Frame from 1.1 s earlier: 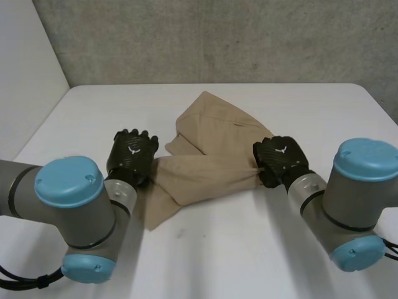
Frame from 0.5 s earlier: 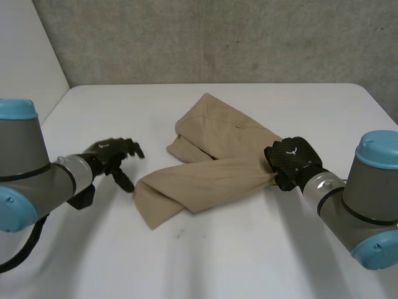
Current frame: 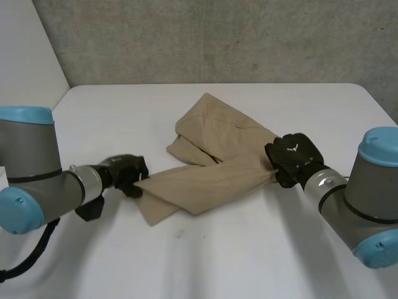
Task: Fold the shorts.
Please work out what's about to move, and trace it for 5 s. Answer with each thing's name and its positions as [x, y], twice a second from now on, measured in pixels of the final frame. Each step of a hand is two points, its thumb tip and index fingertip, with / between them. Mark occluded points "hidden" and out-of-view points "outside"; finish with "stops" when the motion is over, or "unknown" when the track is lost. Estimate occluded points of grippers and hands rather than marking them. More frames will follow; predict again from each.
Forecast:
khaki shorts: [208, 161] [208, 144] [208, 128] [209, 158] [209, 188] [209, 205] [209, 203] [208, 203] [207, 202] [205, 202] [203, 202]
left black-gloved robot hand: [139, 194]/[146, 179] [121, 117]/[126, 101] [103, 41]/[107, 22] [117, 132]/[123, 113] [130, 222]/[139, 203] [137, 239]/[151, 205] [146, 175]/[165, 129] [154, 165]/[168, 140] [143, 165]/[152, 150] [145, 166]/[155, 144] [141, 165]/[151, 143]
right black-gloved robot hand: [277, 175]/[273, 164] [283, 120]/[276, 104] [288, 64]/[280, 44] [287, 133]/[278, 117] [287, 202]/[277, 190] [287, 241]/[278, 230] [288, 237]/[279, 226] stops

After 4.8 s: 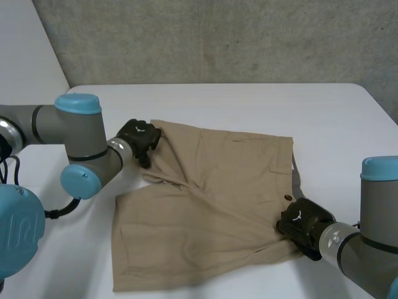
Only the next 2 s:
khaki shorts: [204, 202] [202, 202] [201, 203] [205, 196] [207, 192]
left black-gloved robot hand: [147, 166]/[157, 141] [132, 163]/[140, 146] [119, 172]/[132, 143] [126, 224]/[142, 175] [132, 259]/[147, 220]
right black-gloved robot hand: [288, 237]/[279, 227] [287, 238]/[278, 228] [287, 238]/[277, 227] [287, 215]/[279, 201] [287, 202]/[279, 186]

